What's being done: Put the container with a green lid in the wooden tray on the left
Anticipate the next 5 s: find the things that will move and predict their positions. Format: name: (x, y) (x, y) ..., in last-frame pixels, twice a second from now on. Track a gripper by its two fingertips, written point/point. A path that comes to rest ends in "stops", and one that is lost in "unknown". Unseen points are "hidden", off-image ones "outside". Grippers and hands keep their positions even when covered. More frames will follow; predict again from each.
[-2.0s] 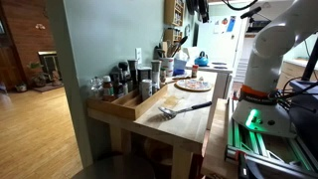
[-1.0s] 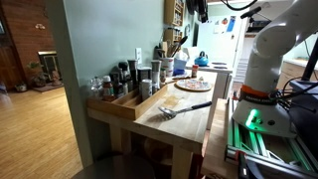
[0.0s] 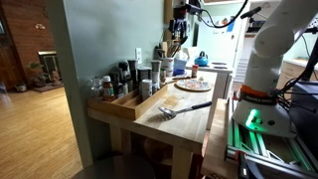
spice jar with green lid: (163, 75) (163, 75) (163, 75) (163, 75) (163, 75) (163, 75) (163, 75) (163, 74) (162, 63) (156, 55) (150, 47)
gripper: (181, 39)/(174, 40) (176, 48)/(168, 49) (176, 48)/(168, 49) (173, 57)/(165, 58) (171, 66)/(163, 66) (167, 68)/(159, 69) (165, 72)/(160, 72) (165, 74)/(161, 74) (165, 59)/(161, 59) (157, 38)/(153, 38) (147, 38)/(145, 39)

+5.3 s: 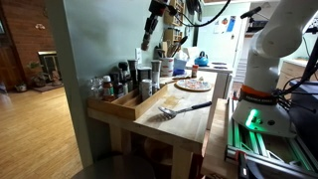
spice jar with green lid: (146, 42) (140, 51) (136, 61) (134, 68) (133, 73) (132, 77) (131, 82) stops
gripper: (147, 38)/(145, 39) (142, 45)/(140, 47) (137, 55)/(135, 57) (135, 62)/(133, 64) (134, 67)/(133, 69) (133, 69)/(131, 71) (133, 74)/(131, 76) stops

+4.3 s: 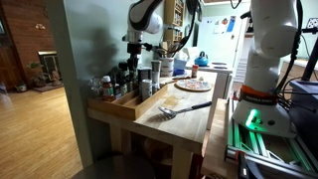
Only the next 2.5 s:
gripper: (133, 76)/(132, 77) (134, 77)/(132, 78) (134, 74)/(131, 76) (134, 67)/(131, 68) (148, 52)/(143, 52) (170, 46)/(164, 47)

